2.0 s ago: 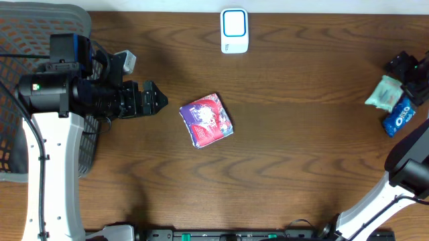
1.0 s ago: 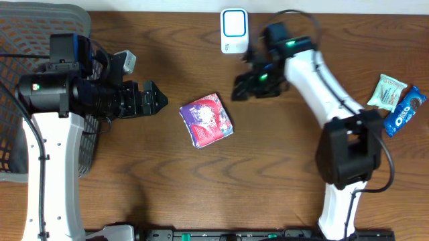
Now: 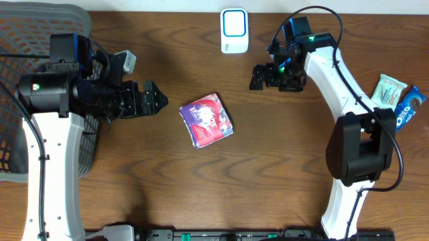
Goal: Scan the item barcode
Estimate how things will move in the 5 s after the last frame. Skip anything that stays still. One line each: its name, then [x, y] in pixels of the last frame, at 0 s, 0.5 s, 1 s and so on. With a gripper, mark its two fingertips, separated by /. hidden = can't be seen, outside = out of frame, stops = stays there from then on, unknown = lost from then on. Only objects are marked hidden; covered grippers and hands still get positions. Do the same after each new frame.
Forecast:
pink and purple packet: [206, 120] [206, 120] [206, 120] [206, 120] [206, 120] [206, 121] [206, 103] [209, 85] [212, 82] [201, 48] [234, 18]
right gripper: [250, 88]/[254, 72] [245, 91]/[247, 74] [241, 93]/[243, 75] [232, 93]/[233, 76] [220, 101]/[223, 87] [213, 118]/[217, 109] [215, 105]/[218, 104] [218, 86]/[221, 90] [223, 82]/[225, 86] [210, 53]/[213, 56] [235, 23]/[238, 27]

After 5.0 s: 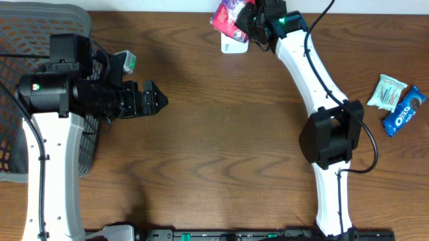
pink and purple packet: [234, 18] [274, 27] [344, 65] [380, 91] stops
right gripper: [235, 23]/[238, 27] [277, 27]/[281, 32] [350, 48]/[353, 54] [393, 77]/[382, 67] [374, 100]/[358, 85] [325, 149]/[324, 134] [301, 174]/[308, 157] [301, 167]/[306, 152] [304, 140]/[308, 137] [313, 131]/[354, 133] [319, 131]/[359, 133]

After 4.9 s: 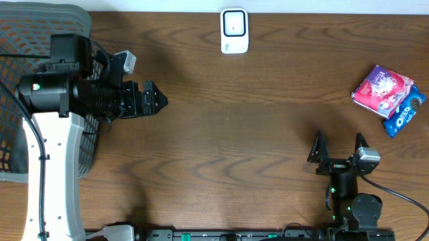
left gripper: [167, 100]/[167, 103] [167, 100]/[167, 103] [167, 100]/[167, 103] [167, 100]/[167, 103] [165, 107]/[166, 111] [158, 123]/[166, 129] [134, 143]/[170, 159] [121, 134]/[160, 142] [116, 129]/[156, 135] [114, 132]/[152, 135] [112, 135]/[150, 135]

